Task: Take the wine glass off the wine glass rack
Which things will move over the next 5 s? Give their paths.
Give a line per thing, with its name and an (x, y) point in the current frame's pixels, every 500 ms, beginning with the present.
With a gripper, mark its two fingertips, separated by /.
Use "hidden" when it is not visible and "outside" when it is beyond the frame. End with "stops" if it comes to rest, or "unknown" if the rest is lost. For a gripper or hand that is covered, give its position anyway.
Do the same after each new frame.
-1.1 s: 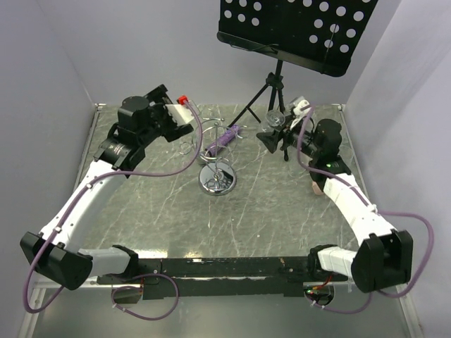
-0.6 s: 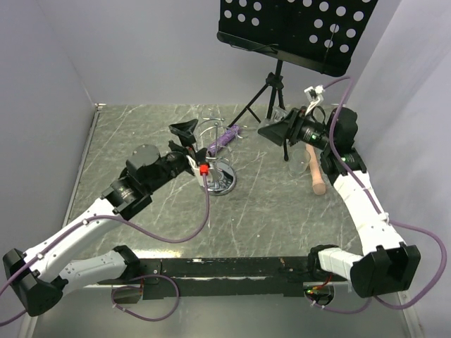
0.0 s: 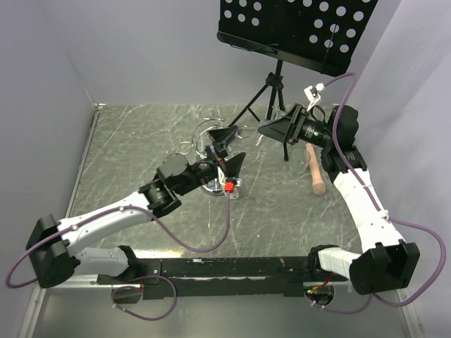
clear wine glass: (270, 127) (270, 128) (270, 128) (270, 128) (271, 128) (271, 131) (241, 143) (222, 178) (219, 208) (222, 219) (223, 220)
robot's left gripper: (238, 128)/(245, 153) (254, 131)/(258, 143) (248, 125)/(256, 143) (250, 127)/(257, 142) (259, 128)/(259, 129) (264, 129)/(264, 129) (255, 141)/(255, 141) (234, 177)/(234, 177) (220, 207)/(220, 207) (221, 211)/(221, 212) (224, 211)/(224, 212)
robot's right gripper: (259, 128)/(265, 129) (259, 128)/(264, 129) (260, 127)/(264, 129) (259, 128)/(263, 130) (259, 127)/(265, 133) (266, 141)/(278, 141) (273, 171)/(288, 157) (287, 177)/(309, 160) (283, 178)/(303, 163) (281, 183)/(301, 168) (281, 183)/(300, 169)

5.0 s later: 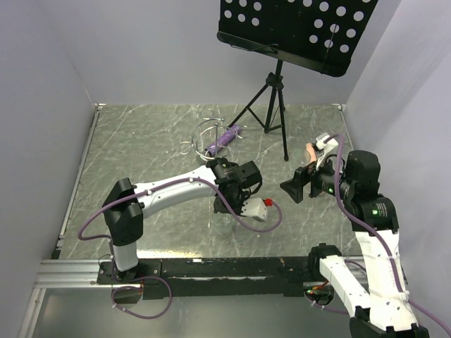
clear wine glass: (223, 220) (223, 222) (223, 223) (223, 223) (223, 223) (223, 223) (224, 219) (246, 203) (278, 185) (293, 183) (300, 184)
robot's left gripper: (224, 212)/(223, 213) (226, 211)/(224, 217) (238, 185)/(233, 211) (161, 127)/(179, 155) (117, 137)/(147, 146) (108, 140)/(139, 148) (111, 138)/(141, 147) (115, 134)/(144, 143) (120, 125)/(148, 134) (122, 121)/(150, 130) (123, 121)/(151, 130)
robot's right gripper: (280, 183)/(300, 169) (280, 185)/(299, 172) (282, 181)/(301, 166) (259, 210)/(262, 185) (233, 224)/(225, 200) (228, 229)/(217, 207) (226, 228)/(218, 211) (246, 211)/(244, 192) (278, 195)/(285, 179) (295, 191)/(306, 179) (294, 192)/(307, 180)

